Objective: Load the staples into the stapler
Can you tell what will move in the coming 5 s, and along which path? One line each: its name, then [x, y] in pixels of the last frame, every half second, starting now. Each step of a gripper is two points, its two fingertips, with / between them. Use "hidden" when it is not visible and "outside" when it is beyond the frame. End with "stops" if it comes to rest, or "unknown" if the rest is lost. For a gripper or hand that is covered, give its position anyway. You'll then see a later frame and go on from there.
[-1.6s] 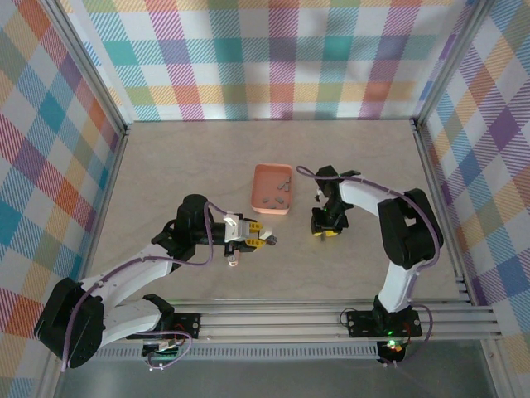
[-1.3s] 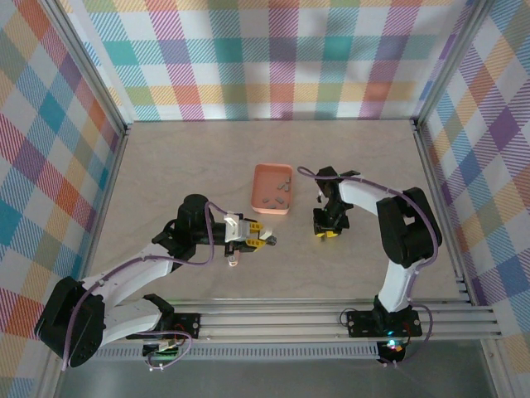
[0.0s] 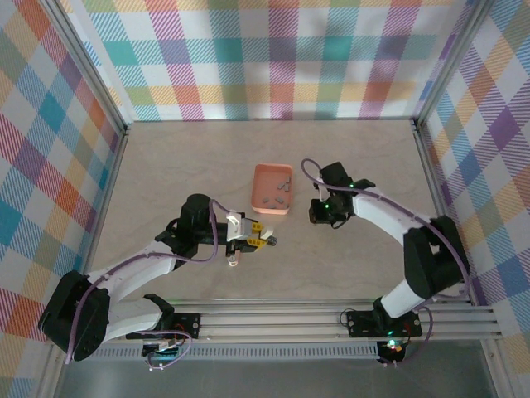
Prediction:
white stapler: [266, 237] [266, 225] [266, 217] [266, 217] [266, 217] [266, 217] [267, 217] [267, 218] [268, 224] [270, 231] [270, 233]
strip of staples: hidden hidden [284, 211] [274, 216] [272, 217] [271, 217] [271, 217] [272, 217] hidden hidden hidden
robot's left gripper: [265, 233]/[265, 240] [263, 217]/[264, 225] [264, 214]/[265, 222] [264, 214]/[265, 222] [264, 215]/[265, 222] [264, 215]/[265, 223] [265, 215]/[265, 222] [265, 215]/[266, 222] [265, 218]/[266, 226] [269, 226]/[269, 234] [270, 231]/[270, 239]
robot's right gripper: [312, 219]/[315, 219] [295, 202]/[297, 200] [286, 209]/[286, 206] [277, 217]/[276, 214] [273, 217]/[273, 214] [273, 218]/[273, 215] [273, 218]/[273, 216] [274, 217]/[274, 215] [284, 214]/[284, 212] [296, 221]/[297, 220] [313, 232]/[315, 232]

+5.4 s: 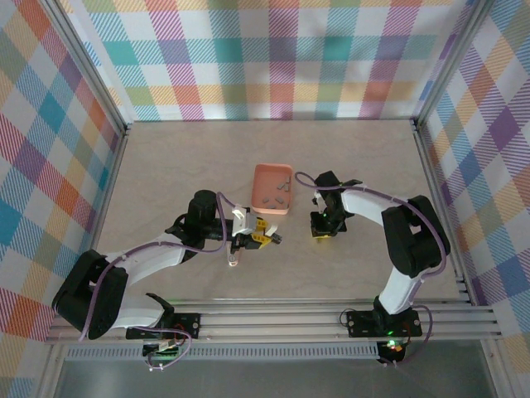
white stapler: [271, 235] [271, 234] [273, 235] [274, 236] [280, 235] [285, 236] [282, 241] stops
robot's left gripper: [270, 231]/[270, 239] [271, 230]/[271, 238] [273, 232]/[273, 239] [274, 232]/[274, 239] [273, 227]/[273, 239] [235, 209]/[255, 226] [206, 215]/[233, 221] [206, 218]/[233, 224] [206, 220]/[234, 226] stops
robot's right gripper: [316, 236]/[319, 236] [309, 222]/[319, 221] [291, 233]/[295, 220] [276, 235]/[277, 222] [276, 225]/[277, 222] [283, 222]/[285, 221] [280, 228]/[283, 228] [276, 228]/[281, 228] [274, 227]/[285, 227] [308, 230]/[317, 231] [315, 237]/[323, 237]

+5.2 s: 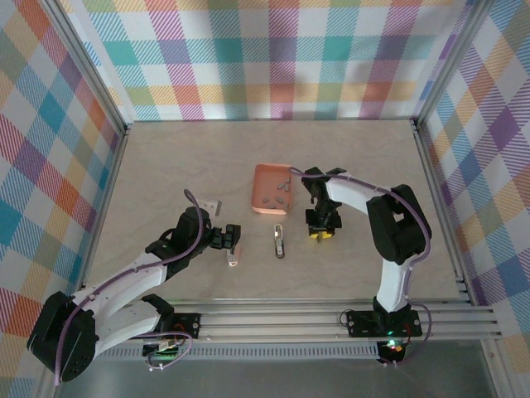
robot's right gripper: [316, 236]/[323, 236] [317, 236]/[321, 236] [317, 232]/[320, 233] [304, 232]/[307, 232] [287, 241]/[290, 240] [278, 242]/[281, 242] stops

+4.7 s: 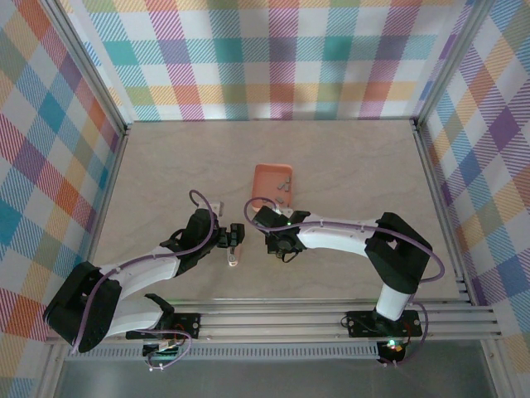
robot's left gripper: [212, 225]/[239, 227] [212, 225]/[239, 227] [212, 225]/[239, 227] [212, 225]/[239, 227] [212, 226]/[239, 228] [212, 228]/[239, 230] [212, 226]/[239, 228] [211, 221]/[237, 223] [212, 237]/[238, 234] [223, 237]/[248, 235] [272, 215]/[290, 214]
robot's right gripper: [278, 244]/[281, 243] [277, 245]/[280, 245] [278, 246]/[281, 246] [278, 246]/[281, 246] [278, 246]/[281, 246] [277, 246]/[283, 246] [278, 237]/[287, 237] [289, 230]/[298, 230] [286, 213]/[294, 213] [287, 228]/[295, 229] [287, 248]/[293, 251]

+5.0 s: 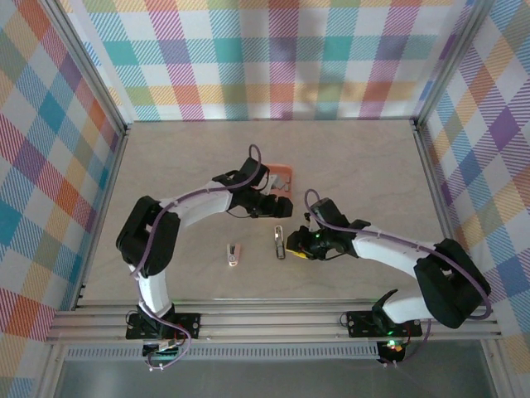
robot's left gripper: [272, 215]/[290, 215] [283, 221]/[297, 221] [285, 227]/[292, 227] [284, 236]/[287, 236] [282, 240]/[285, 240] [283, 244]/[286, 244] [282, 244]/[285, 245] [282, 244]/[284, 244] [282, 244]/[284, 245] [281, 245]/[283, 246] [273, 236]/[285, 238]

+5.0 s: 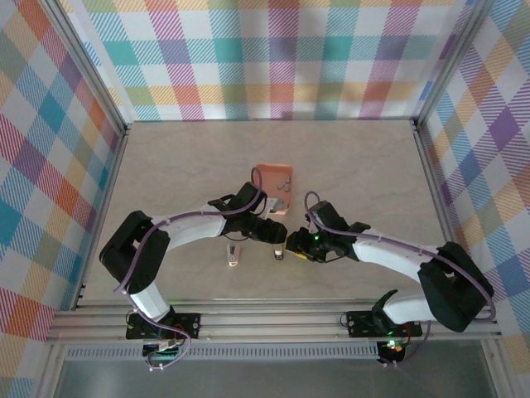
white stapler: [278, 249] [278, 249] [278, 249] [278, 249] [278, 249] [284, 244] [318, 225] [338, 215] stops
robot's left gripper: [273, 237]/[285, 239] [253, 223]/[268, 223] [234, 228]/[250, 227] [232, 230]/[248, 229] [230, 229]/[246, 228] [227, 230]/[244, 229] [220, 240]/[237, 237] [212, 255]/[231, 252] [217, 257]/[236, 257] [230, 255]/[243, 256] [237, 241]/[245, 243]
robot's right gripper: [286, 248]/[294, 252] [278, 238]/[288, 240] [278, 254]/[283, 255] [278, 252]/[286, 253] [273, 246]/[284, 246] [278, 250]/[283, 250] [322, 223]/[328, 223] [334, 220]/[340, 220] [330, 202]/[343, 202] [320, 208]/[331, 210] [304, 203]/[313, 204]

